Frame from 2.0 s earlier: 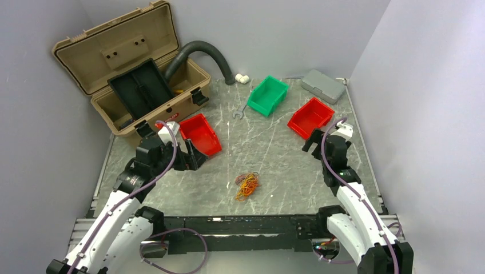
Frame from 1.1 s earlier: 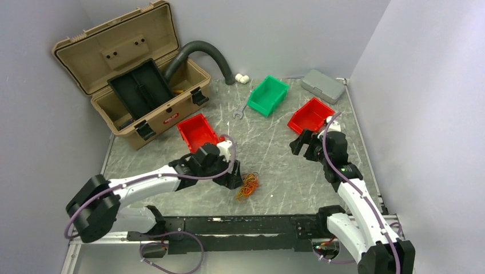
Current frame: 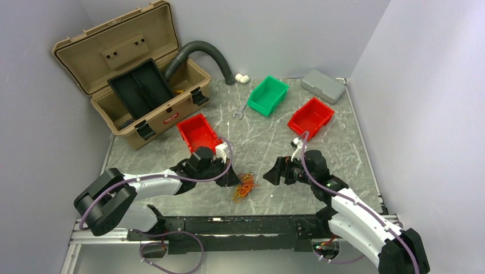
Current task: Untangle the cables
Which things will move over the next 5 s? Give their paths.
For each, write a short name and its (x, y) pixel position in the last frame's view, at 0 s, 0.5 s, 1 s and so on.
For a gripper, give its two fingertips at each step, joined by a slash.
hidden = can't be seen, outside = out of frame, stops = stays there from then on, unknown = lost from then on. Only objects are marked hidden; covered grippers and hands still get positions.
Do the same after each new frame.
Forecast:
tangled multicolored cable bundle: (244, 186) (244, 186) (243, 186) (241, 184) (246, 180) (251, 175) (253, 176) (255, 170) (261, 164) (245, 173) (244, 174)
thin yellow cable: (244, 187) (244, 187) (243, 187) (240, 186) (246, 182) (251, 177) (253, 178) (258, 171) (269, 163) (244, 175) (244, 176)
robot's left gripper: (242, 182)/(242, 182) (243, 182)/(243, 182) (242, 183)/(242, 183) (237, 182)/(238, 182) (230, 180)/(241, 184) (231, 173)/(243, 177) (236, 170)/(246, 172) (238, 170)/(238, 170) (221, 163)/(221, 163) (219, 167)/(233, 172) (224, 165)/(237, 169)
robot's right gripper: (264, 175)/(278, 173) (261, 181)/(272, 178) (250, 191)/(257, 187) (251, 180)/(251, 180) (261, 175)/(276, 173) (258, 176)/(272, 175) (257, 177)/(262, 177) (269, 170)/(270, 170) (289, 161)/(290, 161) (272, 165)/(286, 167) (254, 168)/(267, 166)

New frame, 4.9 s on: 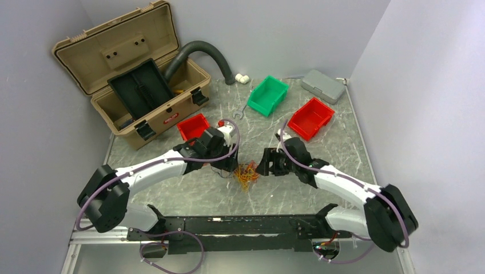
tangled multicolored cable bundle: (243, 174) (246, 174) (247, 174) (248, 167) (248, 163) (246, 163) (247, 168) (247, 167) (250, 160) (259, 160) (271, 164)
thin yellow cable: (244, 176) (246, 176) (246, 176) (246, 171) (245, 168) (242, 170) (244, 173) (243, 172) (243, 167) (245, 164) (246, 164)
robot's left gripper: (224, 161)/(238, 166) (226, 170)/(237, 173) (235, 173)/(238, 173) (234, 166)/(234, 166) (228, 165)/(229, 165) (222, 162)/(235, 166) (234, 167)/(243, 170) (240, 166)/(240, 166) (241, 168)/(241, 168) (227, 164)/(228, 164) (219, 168)/(220, 168)
robot's right gripper: (256, 170)/(269, 169) (247, 151)/(260, 147) (246, 171)/(254, 168) (276, 159)/(278, 159) (275, 161)/(292, 161) (250, 158)/(263, 153) (245, 170)/(252, 167) (244, 171)/(253, 168) (248, 172)/(248, 172) (285, 156)/(286, 157) (300, 159)/(301, 160)

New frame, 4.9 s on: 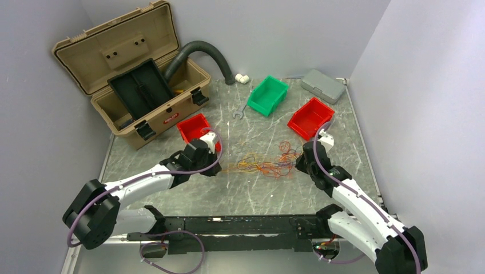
tangled multicolored cable bundle: (271, 163) (268, 167) (265, 171) (262, 174) (269, 172) (279, 170) (277, 171) (271, 174) (270, 175) (269, 174) (267, 171)
thin yellow cable: (246, 164) (246, 164) (246, 164) (246, 164) (244, 155) (241, 143) (224, 143) (218, 145) (217, 145) (216, 142) (218, 136)
robot's left gripper: (220, 168)/(220, 168) (221, 168)/(222, 168) (215, 167)/(228, 173) (231, 151)/(244, 156) (246, 149)/(247, 149) (222, 118)/(222, 118) (176, 118)/(176, 118) (193, 122)/(193, 122) (185, 122)/(185, 122) (175, 123)/(175, 123) (170, 127)/(170, 127)
robot's right gripper: (299, 159)/(300, 160) (296, 155)/(296, 155) (283, 155)/(301, 158) (269, 164)/(286, 166) (274, 172)/(278, 172) (306, 169)/(306, 169) (307, 163)/(317, 169) (272, 159)/(291, 158) (243, 162)/(257, 156) (233, 165)/(246, 153) (247, 154)/(247, 154)

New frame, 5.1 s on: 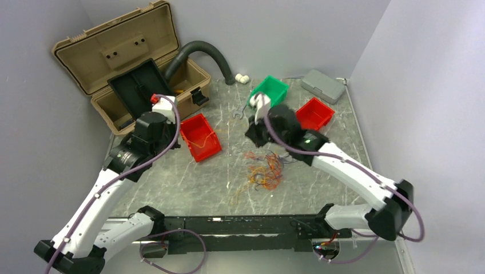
tangled multicolored cable bundle: (266, 170) (263, 169) (259, 167) (257, 167) (253, 164) (248, 162) (246, 161) (244, 160) (248, 156) (276, 156) (286, 155)
thin yellow cable: (218, 134) (222, 138) (226, 141) (230, 142) (238, 142) (240, 138) (240, 135) (239, 132) (231, 124) (188, 115) (191, 126)
robot's left gripper: (178, 132)/(178, 132) (202, 136)/(202, 136) (211, 134)/(217, 136) (223, 126)/(234, 135) (246, 135)/(253, 143) (253, 135)/(253, 135) (254, 134)/(254, 134) (254, 132)/(254, 132) (242, 122)/(242, 122) (188, 108)/(188, 108) (188, 113)/(188, 113)
robot's right gripper: (246, 134)/(246, 133) (262, 107)/(262, 107) (253, 118)/(253, 118) (245, 123)/(245, 123) (238, 120)/(238, 120) (242, 123)/(249, 121) (263, 140)/(282, 137) (252, 165)/(268, 159) (258, 156)/(259, 156) (315, 157)/(315, 157) (301, 151)/(319, 159)

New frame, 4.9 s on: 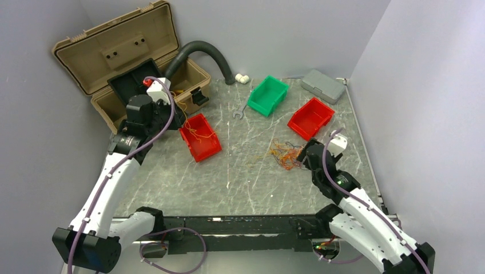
thin yellow cable: (190, 126) (193, 129) (196, 134) (199, 138) (199, 137) (198, 138) (196, 137) (196, 136) (196, 137) (197, 139) (198, 142)
robot's left gripper: (188, 114)/(188, 114) (187, 113)/(187, 113) (183, 124)/(183, 124) (188, 127)/(192, 126) (177, 128)/(196, 128) (178, 130)/(197, 130) (178, 123)/(192, 120) (180, 114)/(188, 113) (186, 119)/(186, 119) (196, 132)/(196, 132) (201, 129)/(201, 129)
robot's right gripper: (304, 150)/(320, 158) (297, 150)/(315, 157) (297, 149)/(314, 155) (295, 151)/(314, 157) stops

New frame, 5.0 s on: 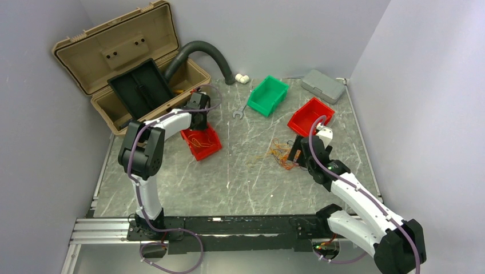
tangled multicolored cable bundle: (284, 155) (285, 155) (286, 155) (267, 165) (259, 169) stops
robot's left gripper: (201, 129)/(201, 129) (193, 130)/(201, 130) (183, 123)/(202, 124) (181, 124)/(203, 126) (181, 132)/(200, 131) (176, 142)/(186, 139) (184, 140)/(184, 140) (189, 132)/(189, 132) (200, 133)/(200, 133) (204, 131)/(204, 131) (200, 132)/(206, 132)
robot's right gripper: (293, 152)/(312, 158) (295, 155)/(315, 162) (295, 158)/(315, 165) (267, 168)/(284, 171) (260, 157)/(279, 159) (264, 159)/(284, 160) (265, 159)/(284, 161) (265, 160)/(285, 162) (265, 160)/(285, 161) (267, 158)/(287, 160) (269, 157)/(289, 160)

